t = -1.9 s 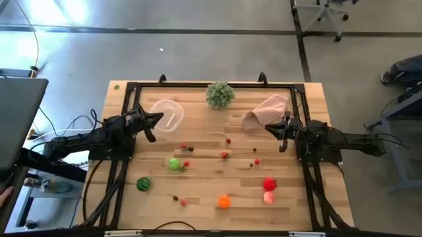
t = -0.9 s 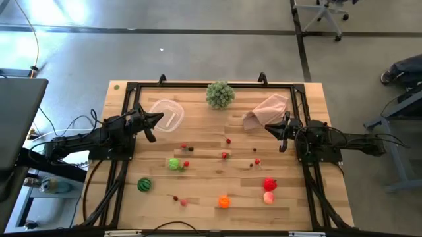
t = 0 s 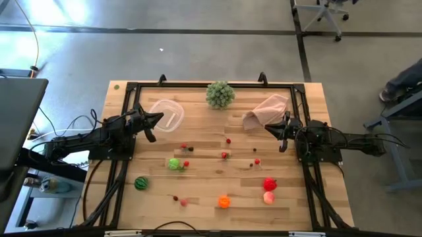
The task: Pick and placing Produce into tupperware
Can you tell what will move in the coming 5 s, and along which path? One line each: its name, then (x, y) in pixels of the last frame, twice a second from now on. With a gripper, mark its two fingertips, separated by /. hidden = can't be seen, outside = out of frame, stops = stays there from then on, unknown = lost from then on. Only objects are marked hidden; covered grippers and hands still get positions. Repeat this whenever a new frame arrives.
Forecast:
clear plastic container: (166, 115) (166, 115) (166, 115) (166, 115) (166, 115) (166, 116) (178, 123) (186, 127) (189, 129) (200, 138) (202, 141)
robot's left gripper: (164, 114)/(164, 114) (164, 114)/(164, 114) (162, 111)/(162, 111) (160, 96)/(160, 96) (172, 105)/(172, 105) (175, 120)/(175, 120) (191, 131)/(191, 131) (199, 130)/(199, 130) (201, 137)/(201, 137) (206, 152)/(206, 152) (207, 150)/(207, 150)
robot's right gripper: (265, 127)/(265, 126) (265, 127)/(265, 126) (268, 118)/(268, 118) (270, 116)/(270, 116) (267, 123)/(267, 122) (267, 123)/(267, 123) stops

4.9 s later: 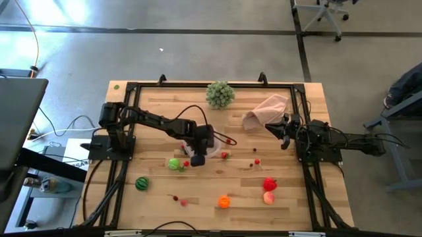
robot's left gripper: (206, 153)/(206, 153) (211, 146)/(211, 146) (203, 123)/(203, 123) (181, 119)/(181, 119) (172, 133)/(172, 133) (166, 147)/(166, 147) (164, 158)/(164, 158) (165, 155)/(165, 155) (170, 162)/(170, 162) (172, 163)/(172, 164) (173, 160)/(172, 168)

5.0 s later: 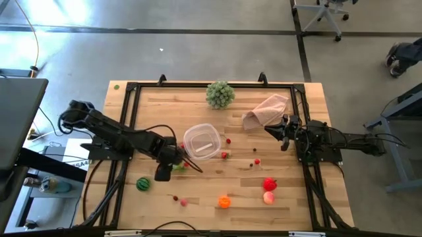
light green toy cabbage: (174, 164) (174, 165) (175, 166) (176, 169) (177, 170) (177, 170) (177, 170) (177, 170) hidden hidden (196, 139)
robot's left gripper: (173, 160)/(172, 168) (171, 161)/(169, 172) (176, 160)/(173, 174) (178, 163)/(175, 176) (178, 164)/(174, 178) (179, 163)/(176, 175) (179, 165)/(176, 174) (178, 166)/(176, 175) (183, 158)/(180, 168) (199, 135)/(196, 145) (200, 134)/(198, 144)

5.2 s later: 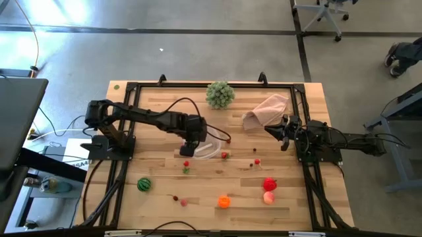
robot's left gripper: (200, 135)/(197, 145) (198, 136)/(196, 146) (198, 139)/(196, 148) (198, 139)/(196, 148) (198, 138)/(195, 149) (199, 135)/(196, 146) (181, 138)/(180, 147) (180, 145)/(179, 153) (187, 144)/(186, 152) (185, 142)/(184, 150) (182, 142)/(182, 150)

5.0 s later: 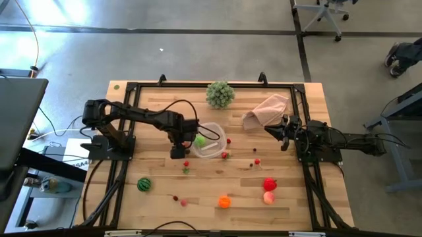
robot's left gripper: (182, 142)/(182, 150) (183, 143)/(183, 150) (186, 142)/(185, 150) (186, 142)/(185, 150) (186, 142)/(185, 150) (186, 143)/(185, 149) (186, 143)/(186, 149) (186, 142)/(185, 148) (188, 131)/(188, 137) (201, 130)/(200, 136) (208, 129)/(207, 135)

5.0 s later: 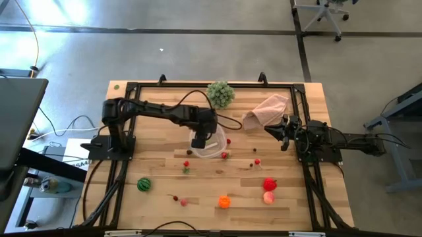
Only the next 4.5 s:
robot's left gripper: (208, 129)/(207, 135) (209, 131)/(208, 137) (209, 133)/(208, 138) (209, 133)/(208, 138) (209, 133)/(208, 139) (208, 131)/(206, 140) (195, 134)/(194, 140) (186, 139)/(186, 145) (182, 144)/(183, 149) (185, 148)/(185, 154)

